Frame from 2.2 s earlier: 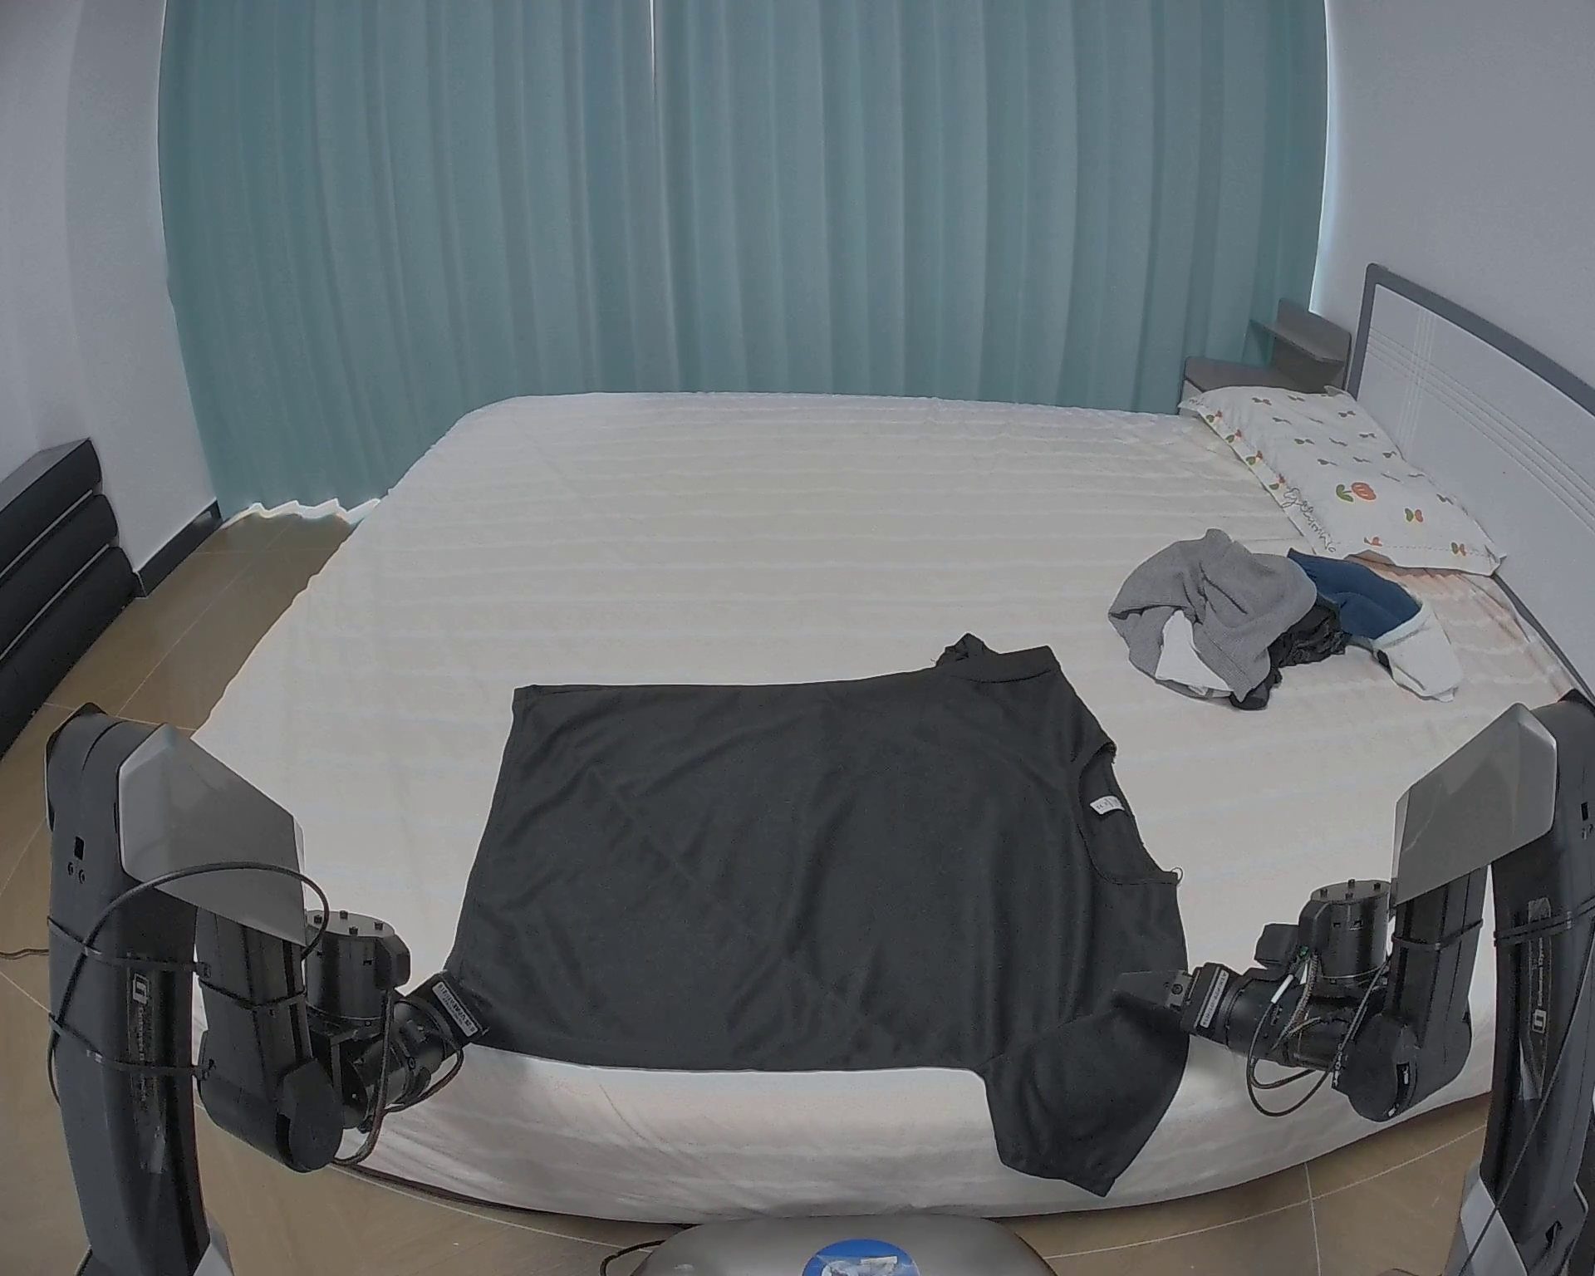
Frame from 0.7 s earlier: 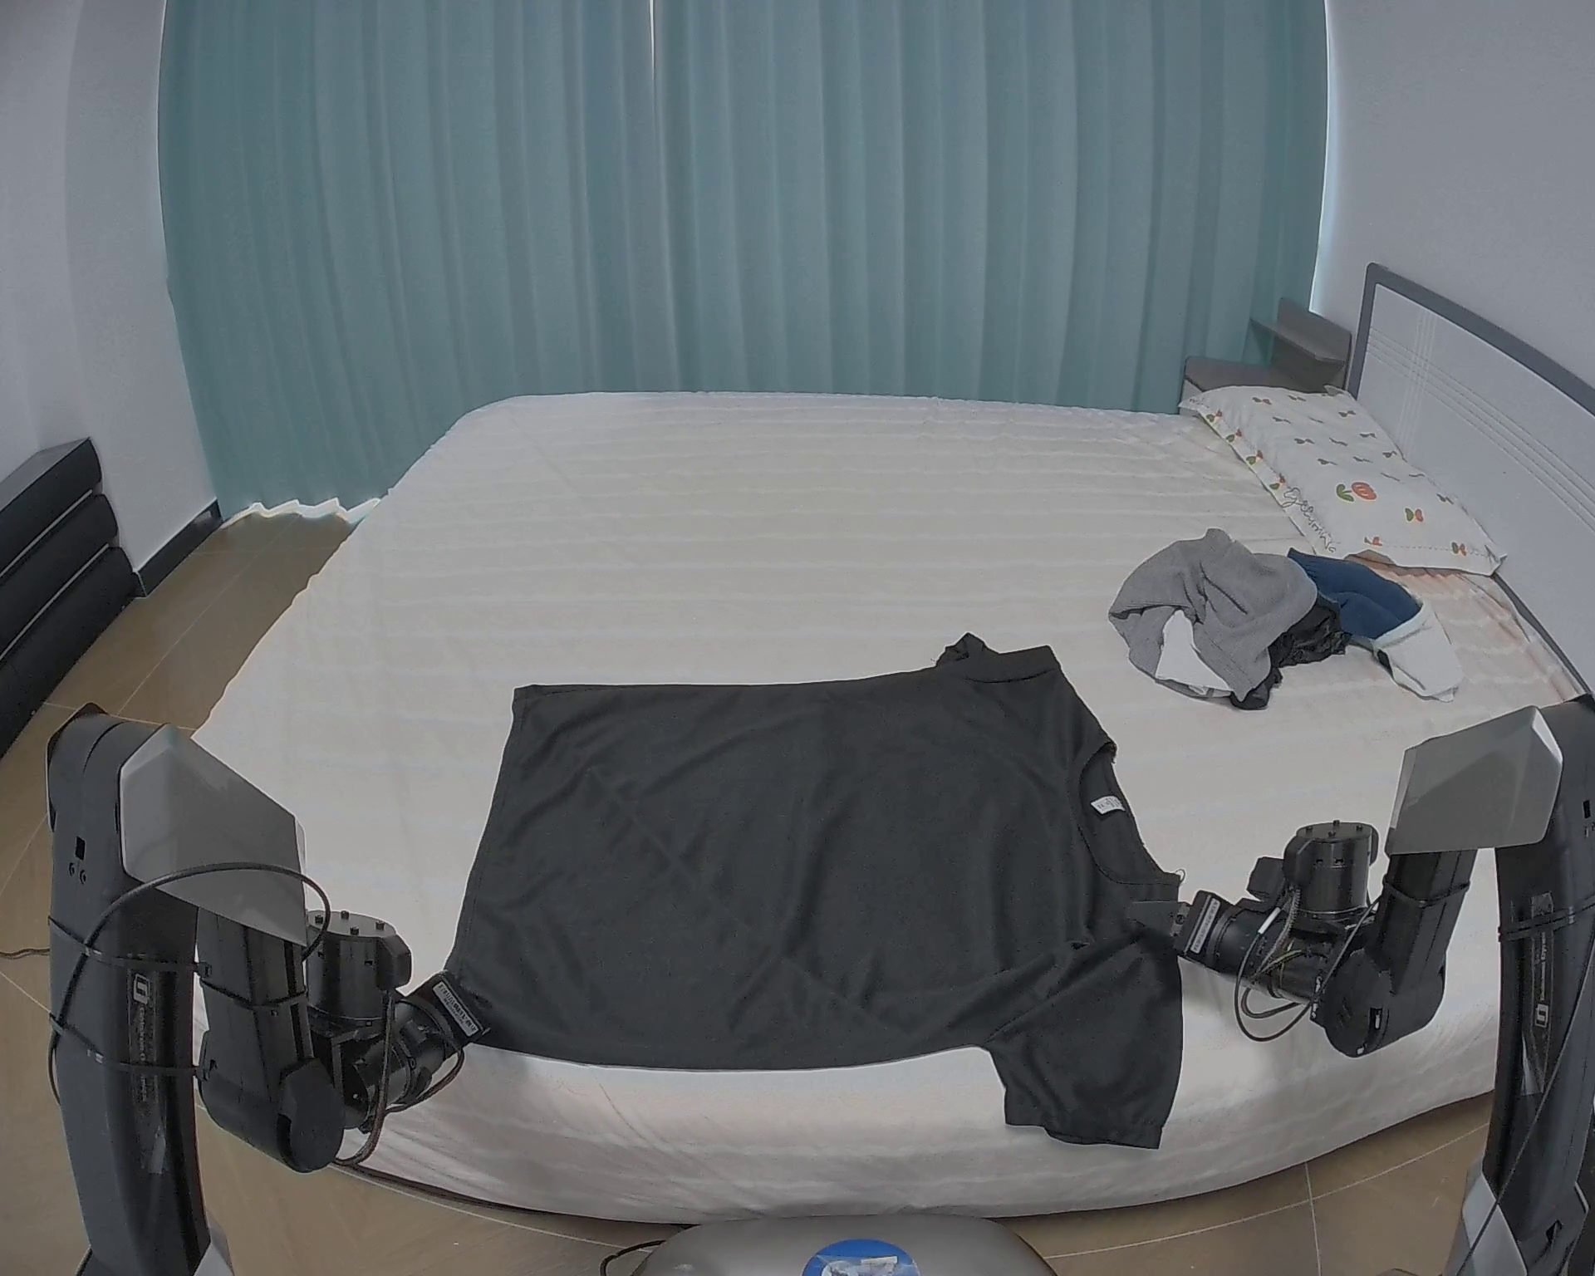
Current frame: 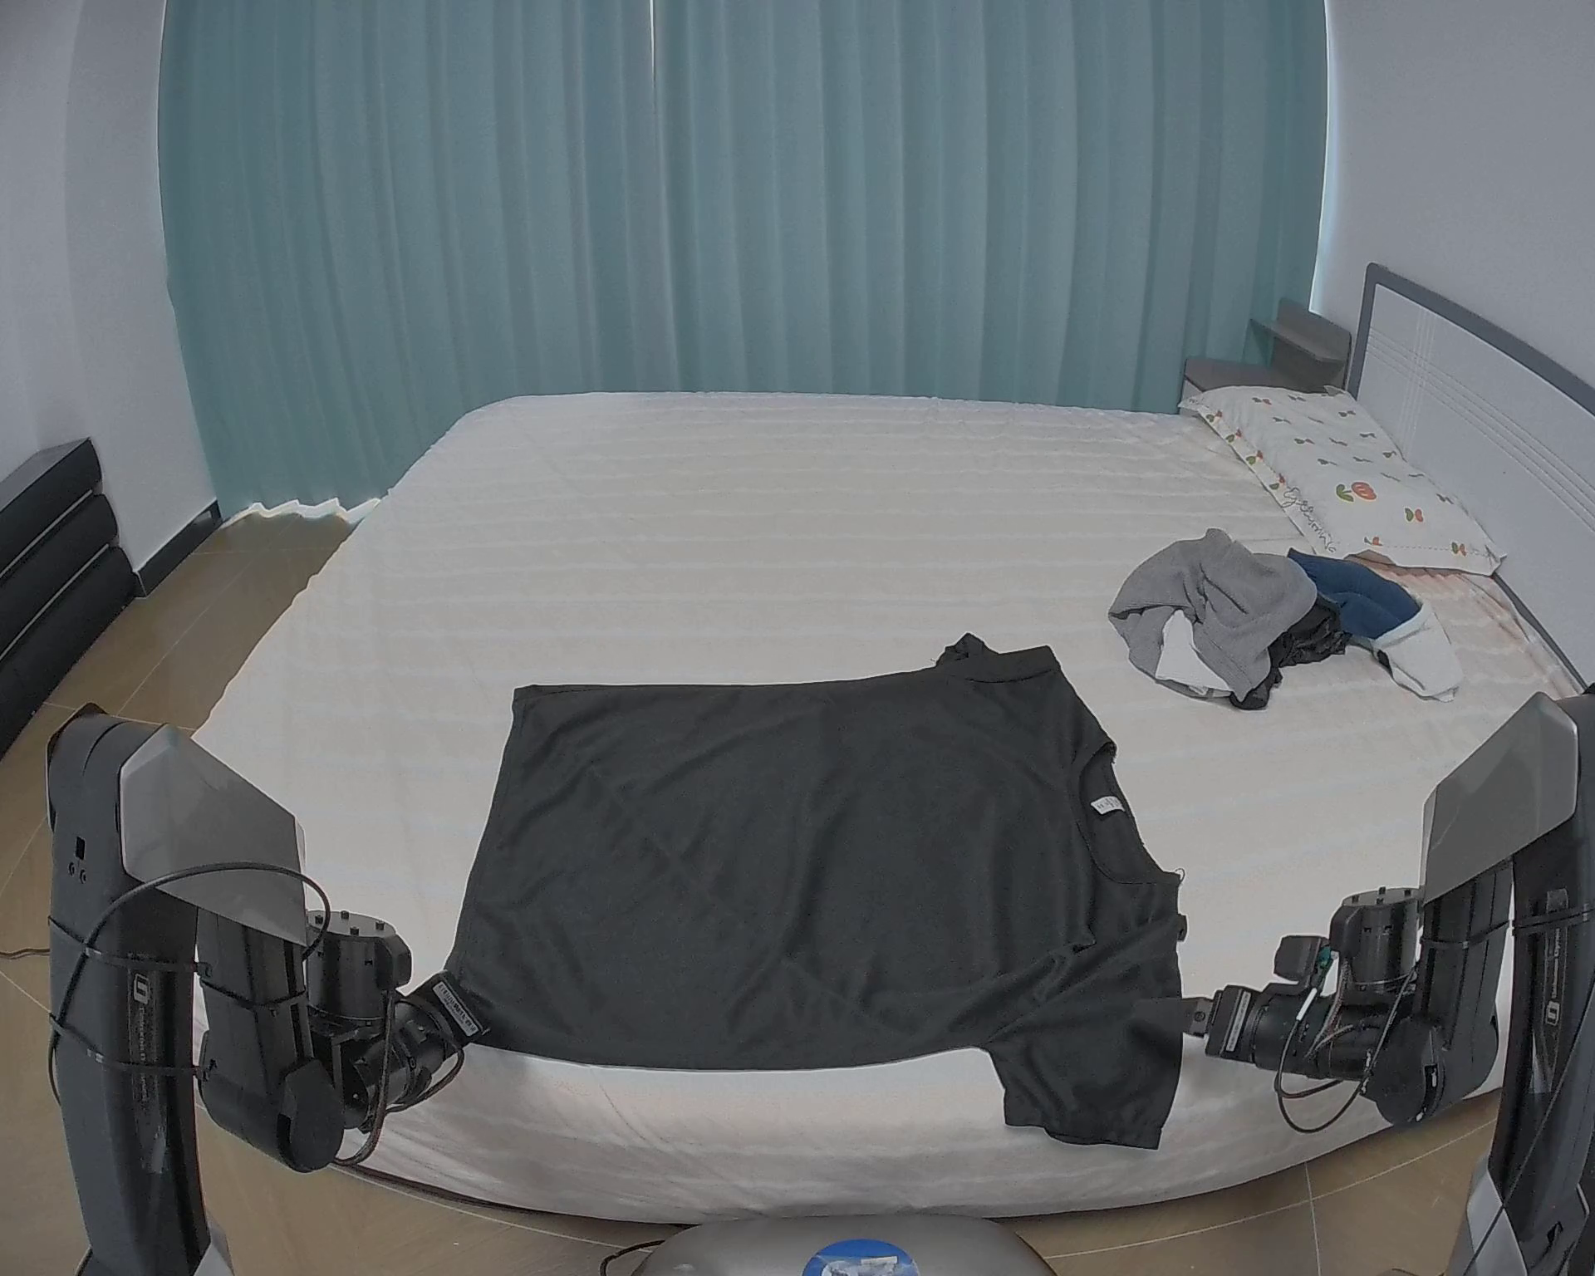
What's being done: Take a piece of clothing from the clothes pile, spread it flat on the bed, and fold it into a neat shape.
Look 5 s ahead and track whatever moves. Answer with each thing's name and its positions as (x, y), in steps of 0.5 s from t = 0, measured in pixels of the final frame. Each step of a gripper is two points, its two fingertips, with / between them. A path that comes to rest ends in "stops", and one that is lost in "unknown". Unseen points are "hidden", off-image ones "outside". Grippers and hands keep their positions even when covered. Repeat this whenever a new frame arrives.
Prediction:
black t-shirt: (840, 875) (840, 875) (840, 875) (842, 877) (845, 892) (848, 919) (851, 949) (852, 945) (852, 915) (852, 901) (852, 897)
robot's left gripper: (457, 1009)/(462, 1006) (457, 1009)/(462, 1006) (454, 1007)/(459, 1004) (428, 1009)/(433, 1006) (419, 1051)/(424, 1049) (415, 1088)/(421, 1087) (410, 1139)/(417, 1138) (411, 1150)/(418, 1149) (413, 1003)/(418, 1000) (420, 961)/(425, 958) (434, 933)/(439, 930)
robot's right gripper: (1135, 1007)/(1200, 1023) (1112, 1009)/(1179, 1022) (1173, 1036)/(1177, 1037) (1190, 1063)/(1194, 1064) (1213, 1094)/(1217, 1094) (1250, 1103)/(1253, 1103) (1273, 1122)/(1277, 1122) (1286, 1125)/(1290, 1125) (1283, 1022)/(1287, 1023) (1265, 922)/(1269, 923) (1245, 903)/(1249, 904)

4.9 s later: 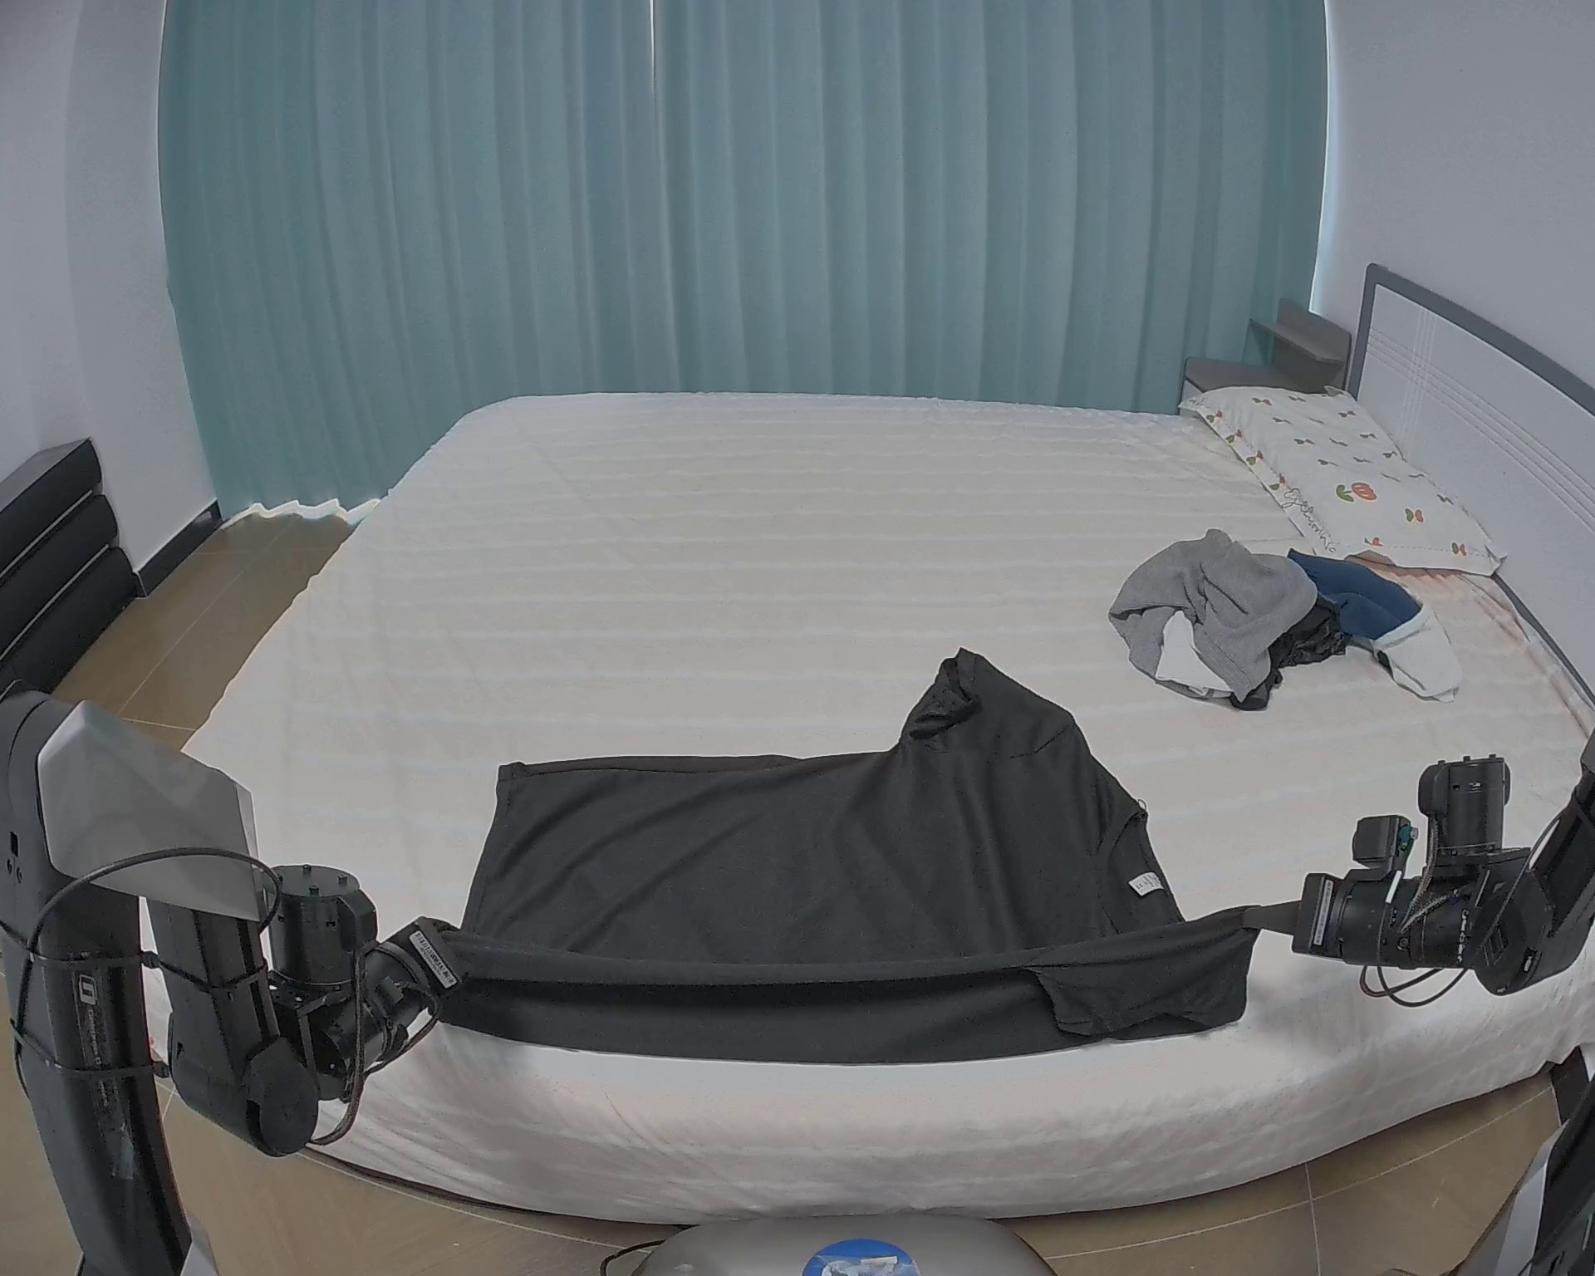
robot's left gripper: (431, 943)/(436, 940) (453, 922)/(458, 919) (456, 926)/(482, 910) (408, 914)/(483, 858) (433, 928)/(507, 860) (500, 954)/(582, 885) (510, 955)/(593, 889) (482, 896)/(542, 812) (456, 885)/(505, 796) (449, 923)/(517, 850) (477, 909)/(520, 866)
robot's right gripper: (1250, 905)/(1253, 906) (1222, 895)/(1225, 896) (1177, 898)/(1210, 912) (1171, 864)/(1225, 911) (1177, 862)/(1216, 925) (1172, 893)/(1209, 957) (1169, 897)/(1207, 960) (1170, 891)/(1206, 951) (1168, 901)/(1205, 961) (1177, 888)/(1212, 950) (1180, 883)/(1217, 945)

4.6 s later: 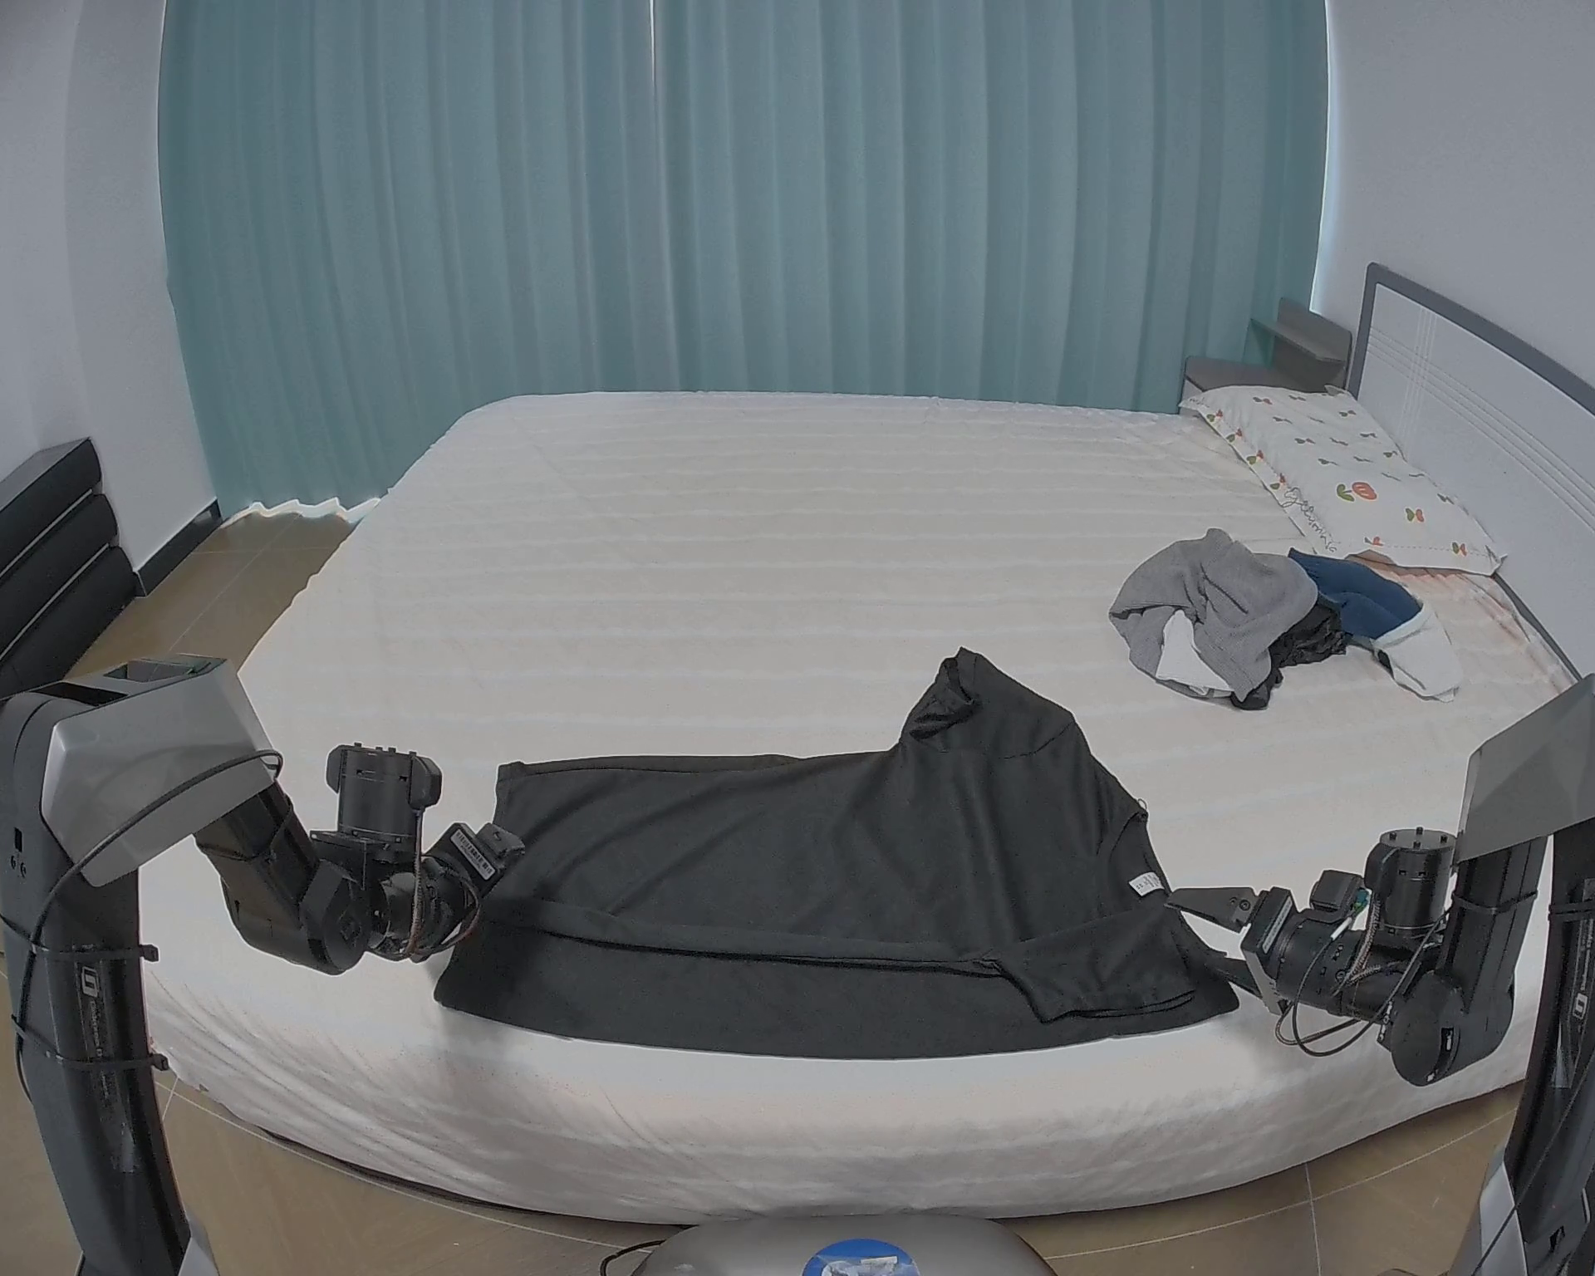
robot's left gripper: (454, 924)/(523, 852) (491, 897)/(506, 881) (472, 892)/(476, 888) (471, 893)/(475, 889) (473, 893)/(477, 889) (473, 893)/(476, 889) (471, 895)/(475, 891) (450, 896)/(454, 892) (452, 897)/(461, 888) (452, 889)/(525, 825) (474, 888)/(554, 837)
robot's right gripper: (1178, 887)/(1213, 949) (1182, 881)/(1219, 943) (1161, 868)/(1202, 926) (1140, 871)/(1189, 922) (1126, 861)/(1183, 905) (1144, 890)/(1158, 898) (1162, 855)/(1165, 858) (1164, 842)/(1167, 845) (1164, 834)/(1166, 837) (1164, 841)/(1167, 844) (1160, 851)/(1163, 854)

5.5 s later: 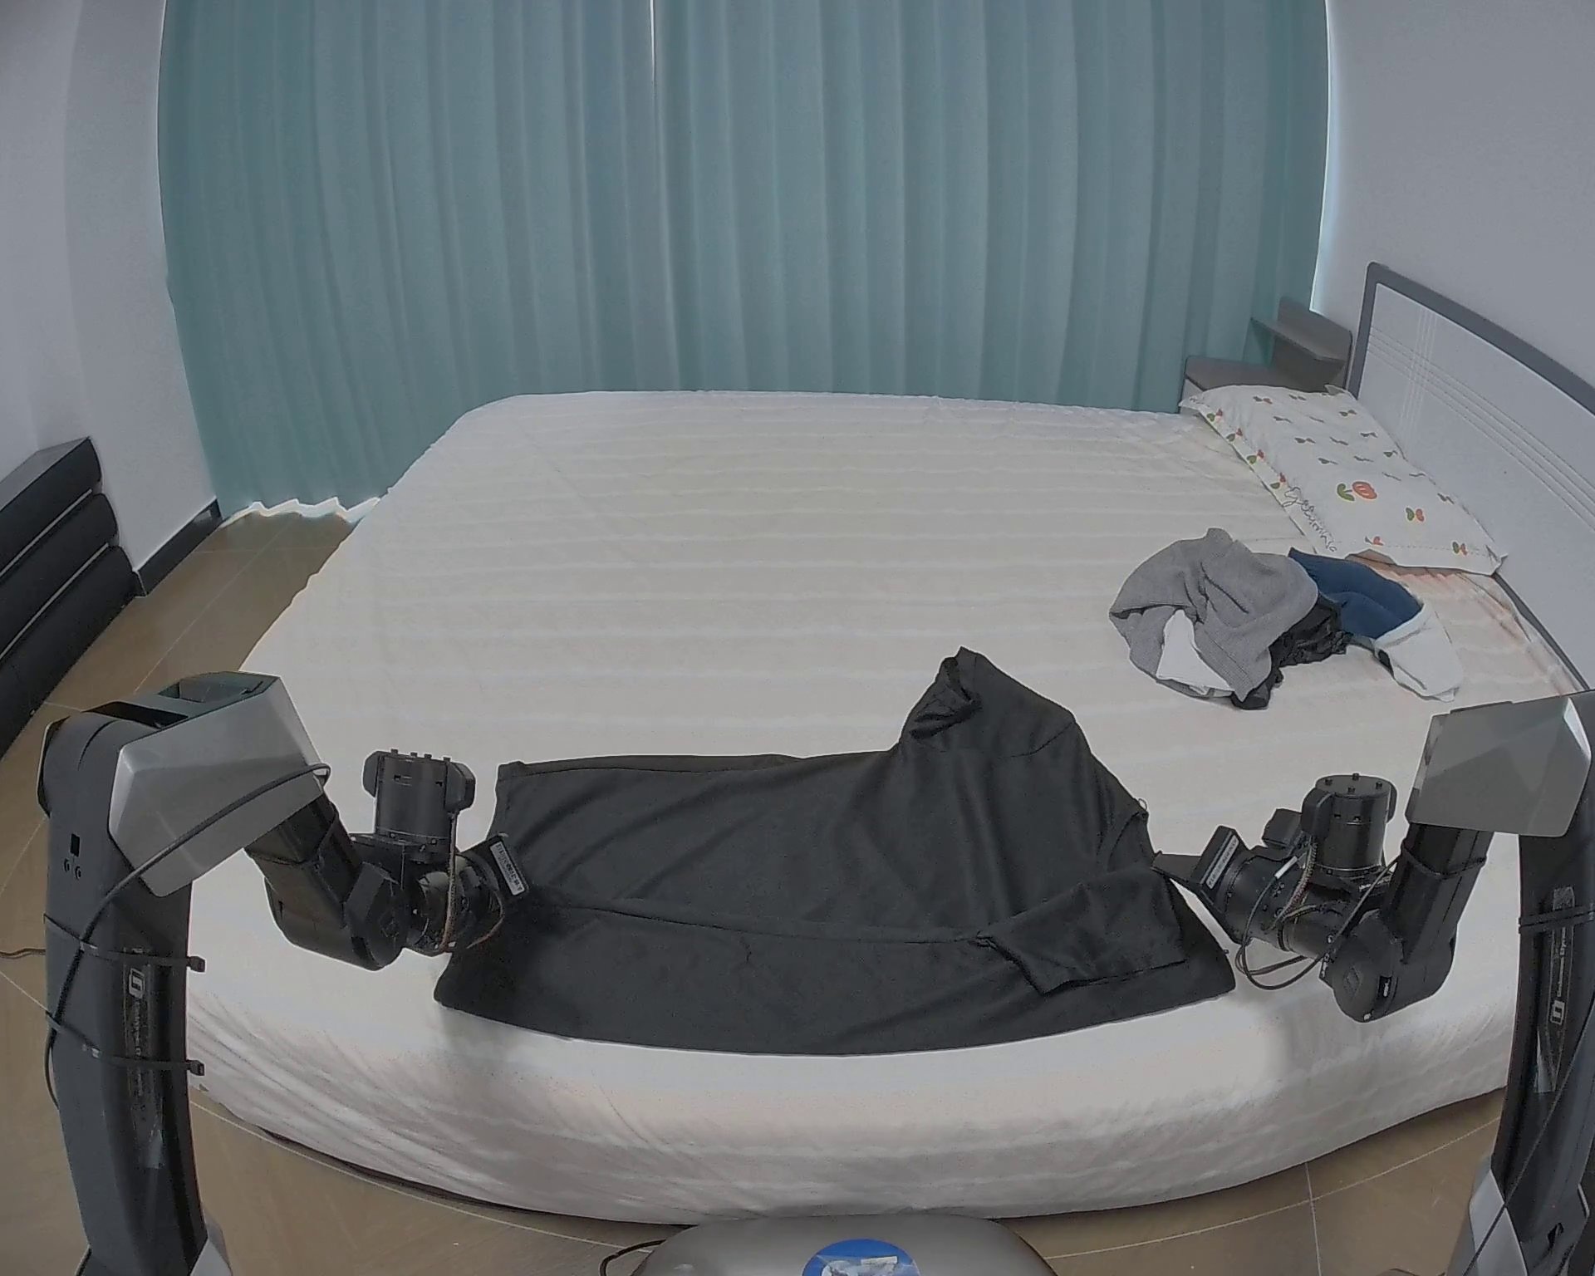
robot's left gripper: (492, 886)/(497, 884) (458, 879)/(463, 876) (434, 887)/(439, 884) (418, 909)/(423, 906) (412, 960)/(418, 957) (421, 945)/(426, 942) (448, 912)/(453, 910) (470, 908)/(475, 906) (472, 917)/(482, 912) (413, 924)/(495, 877) (385, 899)/(462, 844)
robot's right gripper: (1162, 851)/(1164, 854) (1166, 838)/(1168, 841) (1191, 837)/(1194, 840) (1236, 855)/(1239, 858) (1264, 911)/(1266, 914) (1258, 912)/(1261, 915) (1217, 871)/(1219, 873) (1195, 857)/(1197, 859) (1181, 866)/(1187, 872) (1175, 829)/(1214, 885) (1181, 835)/(1215, 898)

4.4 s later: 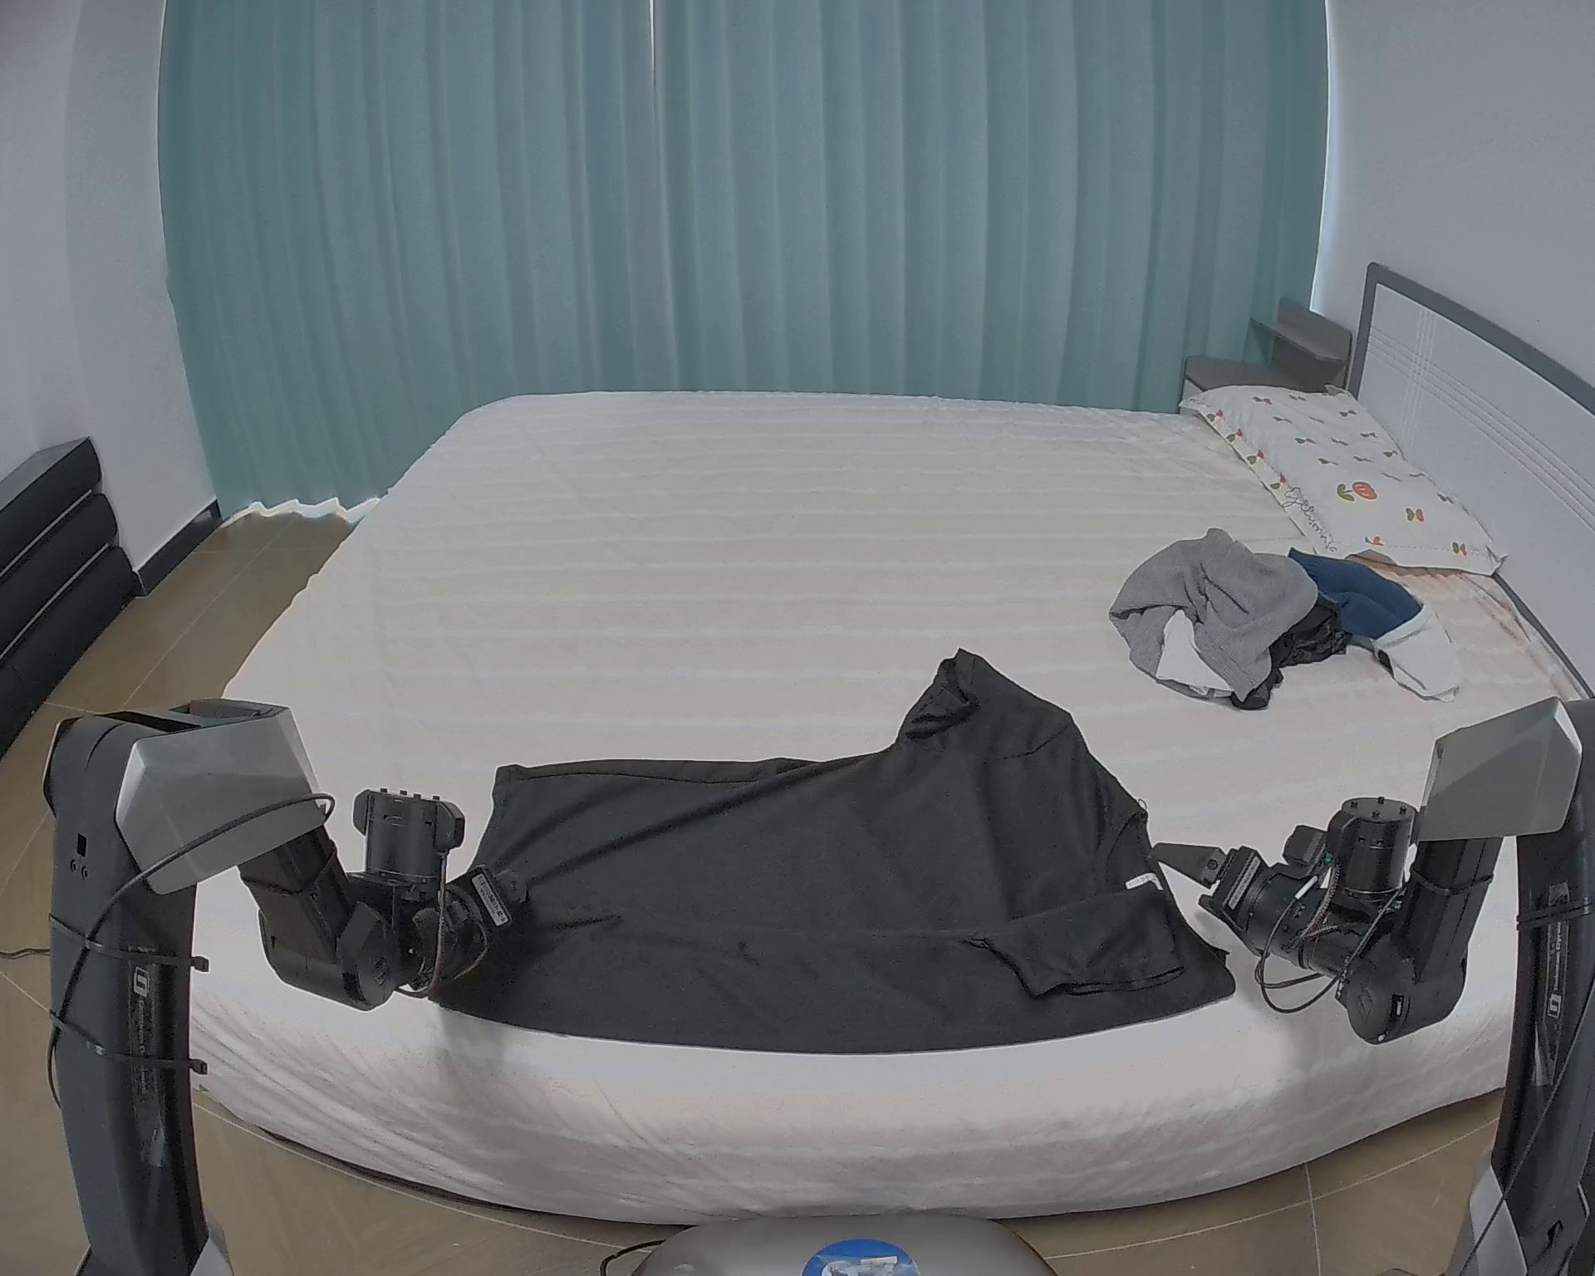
black t-shirt: (845, 890) (844, 890) (843, 890) (842, 890) (839, 889) (831, 888) (858, 893) (860, 912) (862, 927) stops
robot's left gripper: (424, 930)/(508, 884) (385, 899)/(462, 845) (389, 897)/(464, 840) (388, 895)/(460, 834) (387, 880)/(457, 818) (386, 879)/(457, 816) (388, 877)/(459, 814) (396, 861)/(468, 798) (428, 832)/(498, 766) (483, 806)/(552, 746) (486, 824)/(558, 771)

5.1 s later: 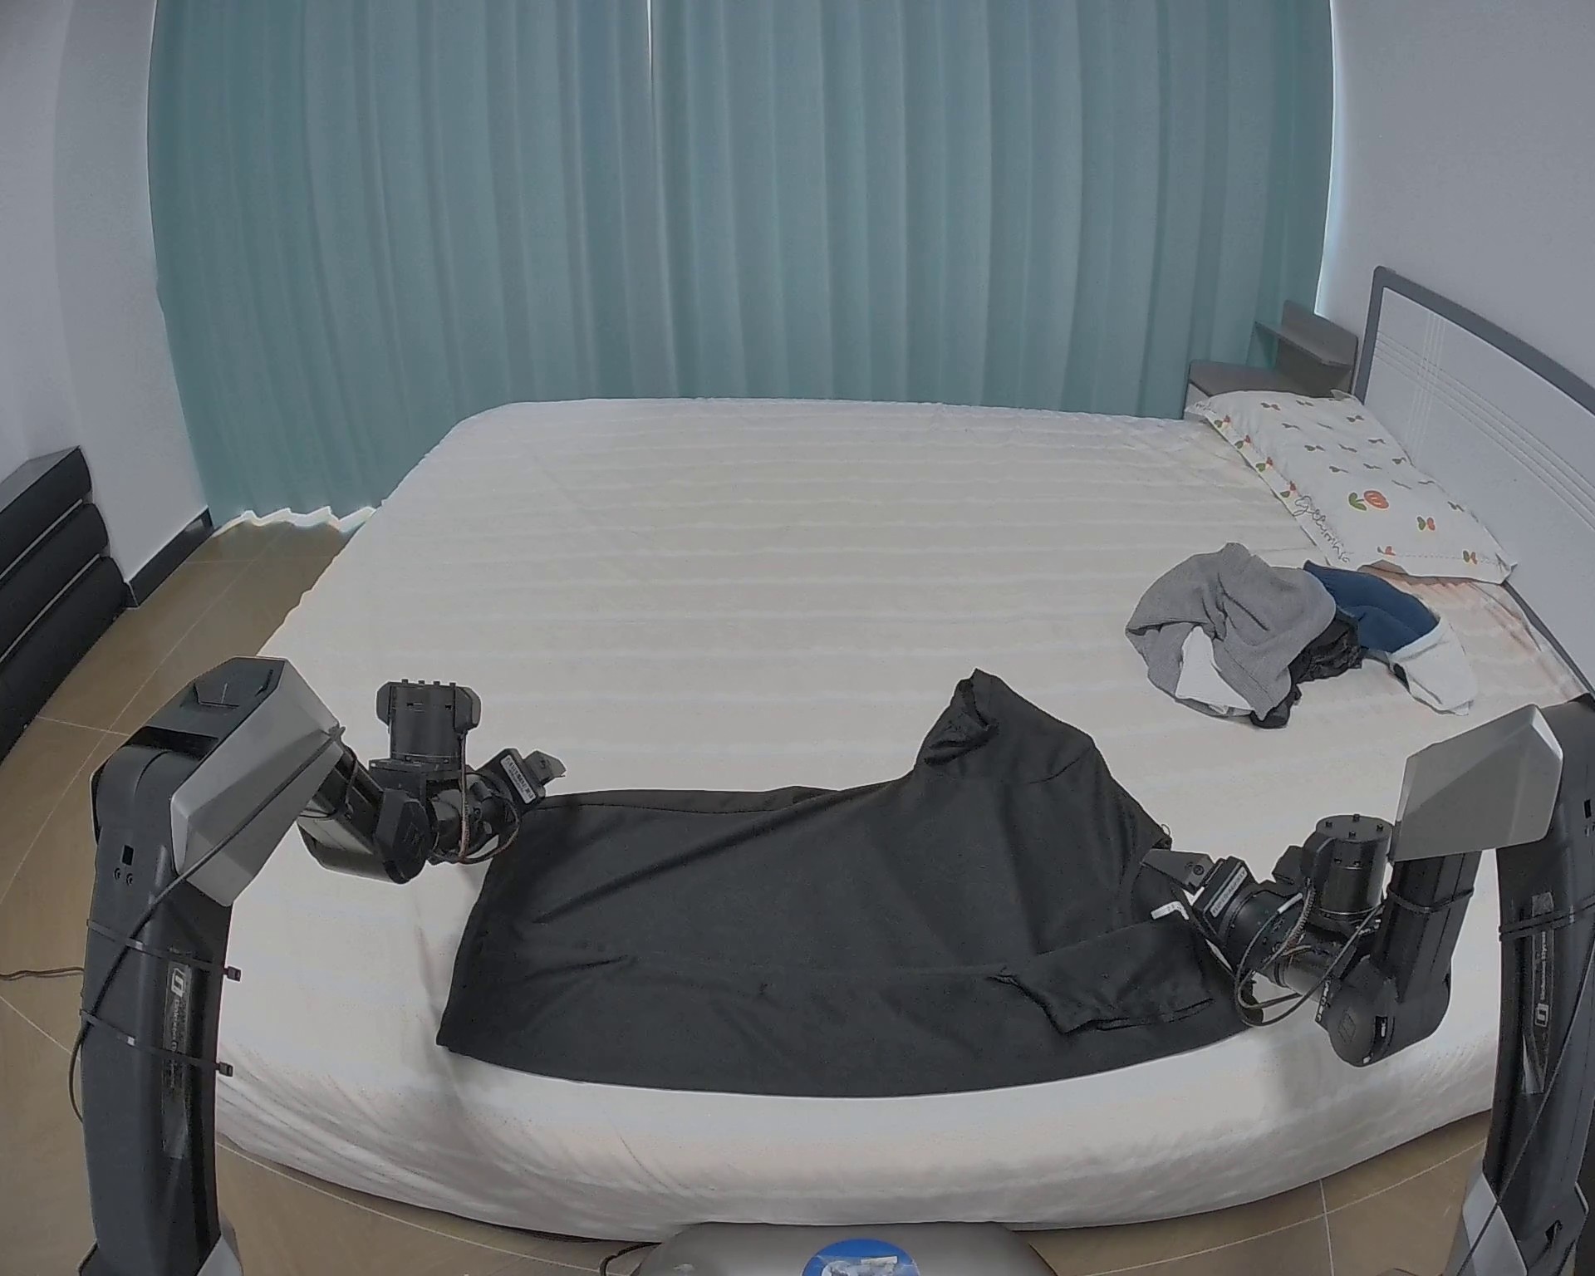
robot's left gripper: (487, 826)/(559, 773) (516, 804)/(522, 800) (493, 779)/(497, 775) (479, 780)/(482, 776) (478, 784)/(482, 780) (478, 793)/(482, 789) (478, 794)/(481, 790) (478, 793)/(481, 790) (474, 779)/(477, 775) (461, 758)/(464, 753) (475, 749)/(478, 745)
robot's right gripper: (1153, 848)/(1197, 911) (1152, 850)/(1196, 912) (1152, 845)/(1196, 907) (1137, 798)/(1186, 860) (1109, 715)/(1173, 766) (1071, 691)/(1136, 735) (1047, 701)/(1112, 742) (1095, 722)/(1099, 724) (1120, 709)/(1123, 712) (1132, 685)/(1135, 688) (1129, 696)/(1132, 699)

